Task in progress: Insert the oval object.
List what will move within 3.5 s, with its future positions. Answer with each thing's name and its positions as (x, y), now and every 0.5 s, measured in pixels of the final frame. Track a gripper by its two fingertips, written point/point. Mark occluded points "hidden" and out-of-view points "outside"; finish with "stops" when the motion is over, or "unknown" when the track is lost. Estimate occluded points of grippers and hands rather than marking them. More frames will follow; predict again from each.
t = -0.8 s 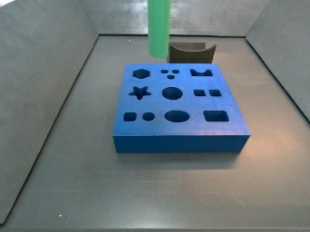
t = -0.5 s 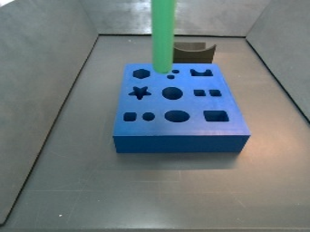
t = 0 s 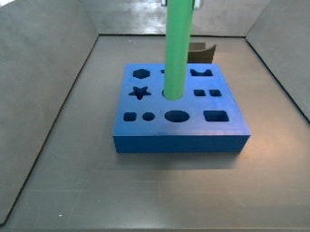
green oval peg: (177, 43) (171, 53) (175, 57) (179, 61) (182, 66) (183, 76) (181, 89) (177, 98)
robot gripper: (165, 6)/(196, 9) (161, 22)/(189, 31) (167, 28)/(191, 38) (174, 34)/(192, 46) (179, 42)/(193, 56) (182, 54)/(191, 69) (181, 67)/(188, 82) (177, 79)/(182, 94)

